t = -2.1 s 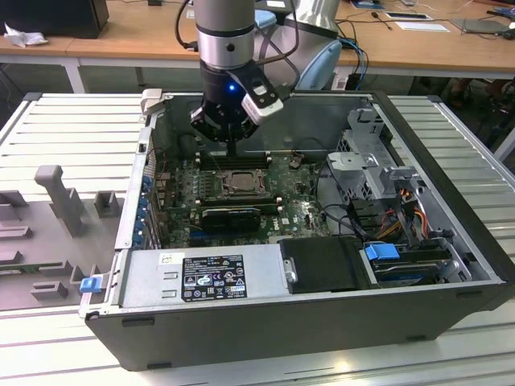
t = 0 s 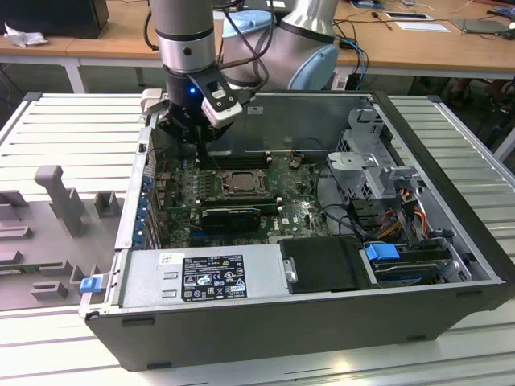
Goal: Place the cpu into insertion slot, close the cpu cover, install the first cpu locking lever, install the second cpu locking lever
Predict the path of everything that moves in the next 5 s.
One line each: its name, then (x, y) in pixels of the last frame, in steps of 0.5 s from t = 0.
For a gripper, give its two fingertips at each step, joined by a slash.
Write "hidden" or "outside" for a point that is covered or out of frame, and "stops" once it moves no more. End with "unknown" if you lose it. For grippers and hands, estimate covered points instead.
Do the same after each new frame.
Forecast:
first metal CPU locking lever: (217, 163) (217, 163) (217, 163) (218, 163) (219, 162) (221, 162) (234, 163) stops
gripper: (202, 158)/(202, 158) (201, 156)/(201, 156) (201, 153)/(201, 153) (204, 153)/(204, 153) (209, 153)/(209, 153) (216, 153)/(216, 153) (223, 153)/(223, 153) (231, 154)/(231, 154) (237, 154)/(237, 154) (245, 155)/(245, 155) (253, 155)/(253, 155)

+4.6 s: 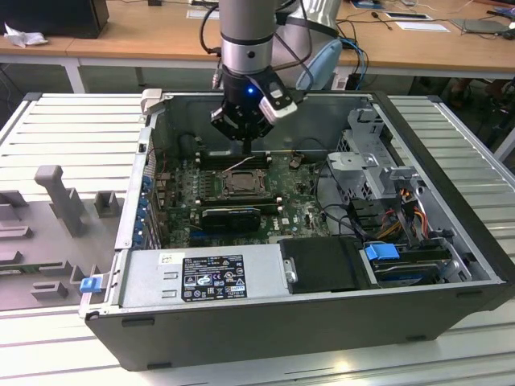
gripper: (248, 155)/(247, 155) (255, 155)/(255, 155) (258, 154)/(258, 154) (251, 154)/(251, 155) (246, 159)/(246, 159) (246, 161)/(246, 161) (247, 162)/(246, 162) (248, 163)/(248, 163) (248, 165)/(248, 165) stops

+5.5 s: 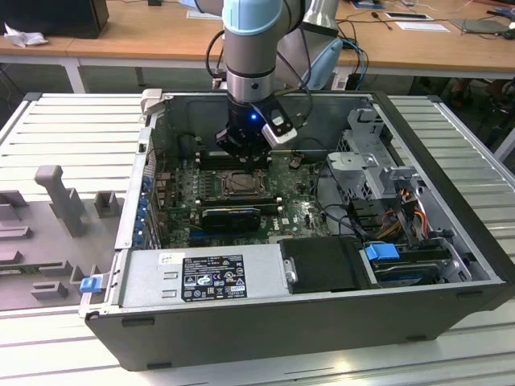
gripper: (249, 171)/(249, 171) (249, 172)/(249, 172) (250, 169)/(250, 169) (250, 166)/(250, 166) (250, 167)/(250, 167) (250, 168)/(250, 168) (251, 164)/(251, 164) (252, 156)/(251, 156) (253, 162)/(252, 162) stops

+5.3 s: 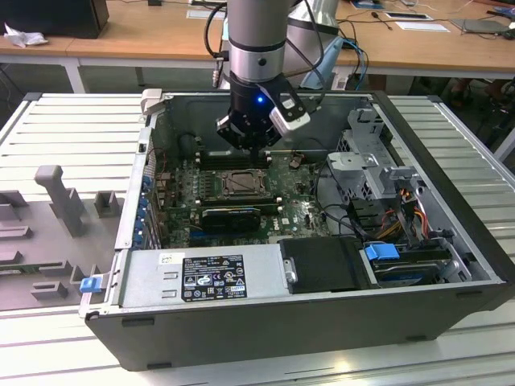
gripper: (254, 164)/(253, 164) (253, 167)/(253, 167) (252, 169)/(252, 169) (252, 174)/(252, 174) (251, 180)/(251, 180) (240, 185)/(239, 186) (235, 188)/(234, 188) (234, 192)/(234, 192) (232, 195)/(232, 195) stops

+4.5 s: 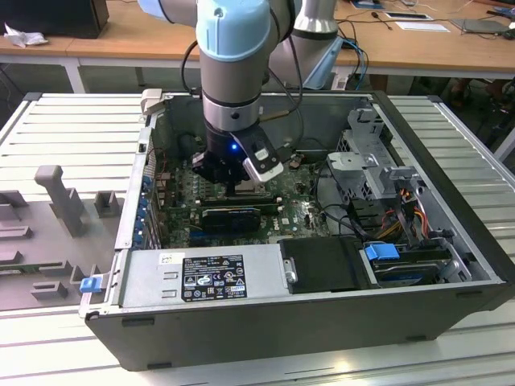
gripper: (230, 193)/(230, 193) (230, 194)/(229, 194) (225, 194)/(225, 194) (223, 195)/(223, 195) stops

